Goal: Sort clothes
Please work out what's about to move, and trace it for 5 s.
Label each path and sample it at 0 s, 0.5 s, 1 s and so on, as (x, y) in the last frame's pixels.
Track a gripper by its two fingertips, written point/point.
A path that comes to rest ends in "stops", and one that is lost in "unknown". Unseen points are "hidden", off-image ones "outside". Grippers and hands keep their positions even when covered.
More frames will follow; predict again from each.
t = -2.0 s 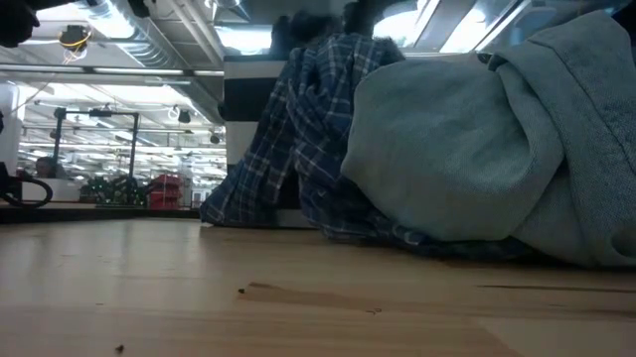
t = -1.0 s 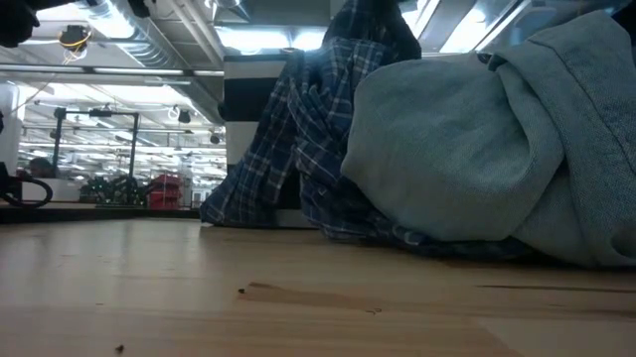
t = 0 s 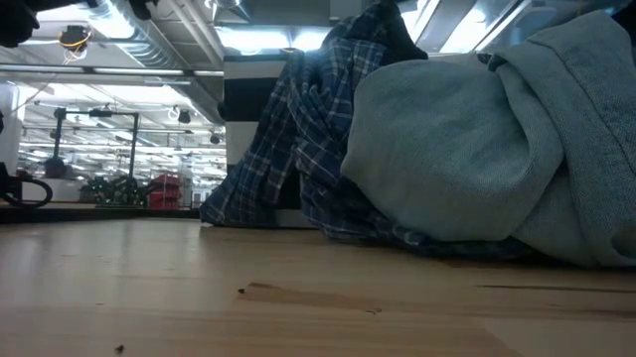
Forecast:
blue plaid shirt: (344, 149) (340, 149) (336, 149) (331, 149) (328, 149) (317, 116) (322, 87) (348, 72) (338, 93) (336, 99) (336, 99)
light blue jeans: (507, 147) (504, 156) (501, 167) (498, 176) (497, 183) (467, 160) (436, 155) (407, 180) stops
right gripper: outside outside outside (340, 171)/(393, 188) (333, 200)/(383, 218) outside outside outside (342, 31)/(358, 34) (343, 13)/(370, 17) (331, 25)/(354, 36)

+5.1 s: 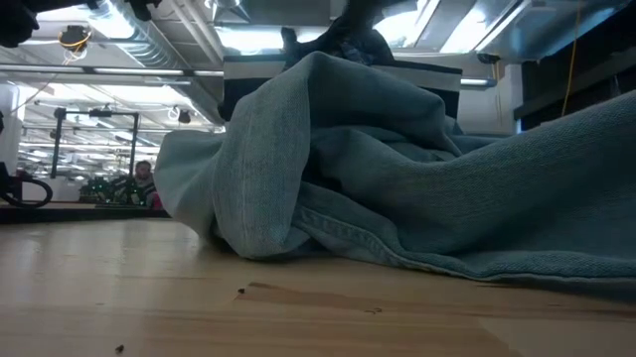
blue plaid shirt: (336, 99) (333, 104) (327, 110) (313, 102) (283, 63) (300, 25) (353, 40) (363, 43) (380, 62) hidden hidden
right gripper: (328, 30)/(350, 42) (333, 114)/(373, 137) (314, 135)/(340, 148) (278, 91)/(293, 103) outside outside (346, 5)/(360, 8) outside outside outside outside

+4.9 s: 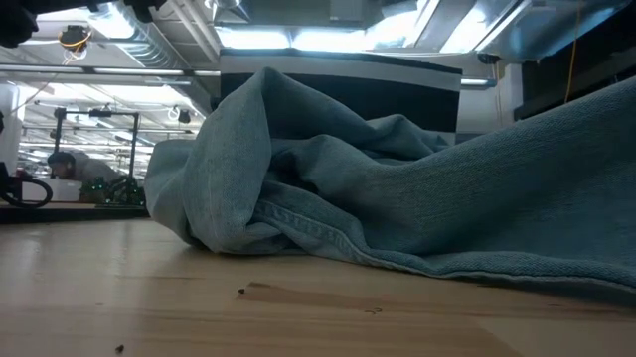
light blue jeans: (403, 186) (403, 186) (403, 186) (401, 186) (395, 186) (388, 185) (383, 184) (364, 180) (353, 178) (356, 178) (360, 178)
left gripper: (146, 23)/(163, 3) (147, 25)/(164, 4) (148, 28)/(167, 6) (149, 29)/(169, 6) (183, 30)/(207, 13) (241, 31)/(271, 23) (251, 72)/(278, 65) (255, 123)/(288, 113) (265, 140)/(303, 131) (281, 134)/(303, 130) (296, 136)/(307, 134)
right gripper: outside (468, 109)/(488, 124) (453, 148)/(475, 166) (436, 174)/(461, 193) (428, 171)/(451, 188) (420, 166)/(440, 180) (414, 162)/(432, 175) (388, 133)/(409, 147) outside outside outside

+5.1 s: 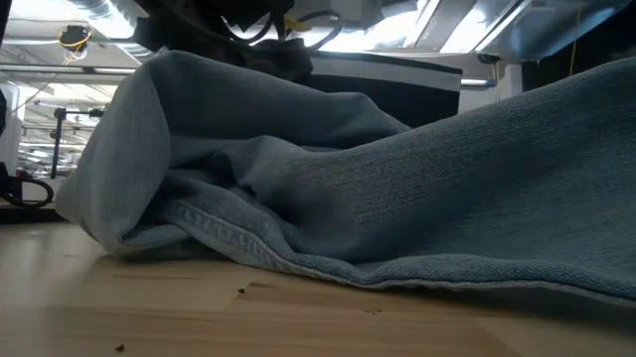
light blue jeans: (361, 178) (361, 178) (348, 183) (336, 184) (323, 184) (303, 178) (292, 171) (307, 140) (389, 75) (480, 38) (419, 27)
left gripper: (298, 137)/(308, 135) (296, 135)/(306, 133) (296, 134)/(306, 132) (293, 131)/(303, 129) (288, 151)/(298, 149) (286, 154)/(296, 152) (282, 150)/(293, 148) (263, 104)/(278, 101) outside (240, 50)/(254, 37) (232, 74)/(247, 65)
right gripper: outside outside outside (457, 167)/(586, 253) (415, 178)/(566, 223) (373, 183)/(537, 243) (383, 198)/(494, 236) (407, 139)/(467, 164) outside outside outside

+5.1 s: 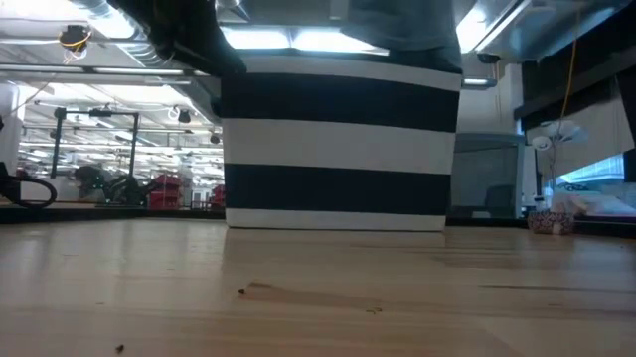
light blue jeans: (407, 25) (345, 50) (373, 104) (373, 109) (373, 109) (362, 116) hidden hidden hidden hidden hidden
left gripper: (231, 79)/(245, 70) (230, 83)/(244, 75) (230, 84)/(243, 75) (226, 91)/(237, 79) (225, 96)/(237, 85) (225, 96)/(237, 85) (225, 96)/(237, 85) (220, 70)/(231, 56) (156, 24)/(204, 12) (136, 61)/(190, 30) (126, 86)/(175, 44)
right gripper: outside (343, 55)/(360, 58) (358, 104)/(376, 107) (348, 89)/(383, 94) (358, 15)/(388, 30) (366, 68)/(389, 74) (363, 86)/(385, 89) (358, 41)/(383, 37) (376, 10)/(397, 15) (444, 13)/(470, 23) (486, 45)/(509, 63)

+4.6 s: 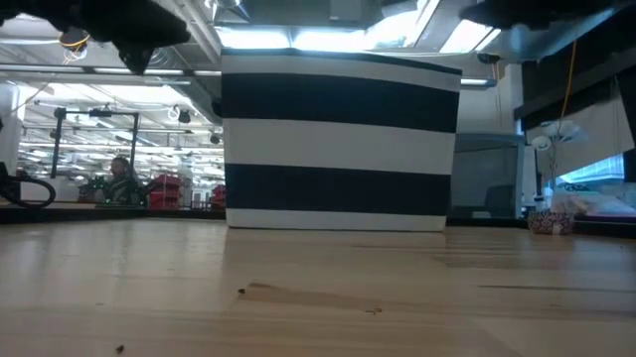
left gripper: (136, 73)/(189, 37) (123, 89)/(172, 46) (116, 102)/(160, 54) (115, 116)/(155, 67) (117, 118)/(168, 77) stops
right gripper: (460, 14)/(487, 24) (492, 53)/(515, 72) (499, 81)/(515, 113) (495, 101)/(523, 129) stops

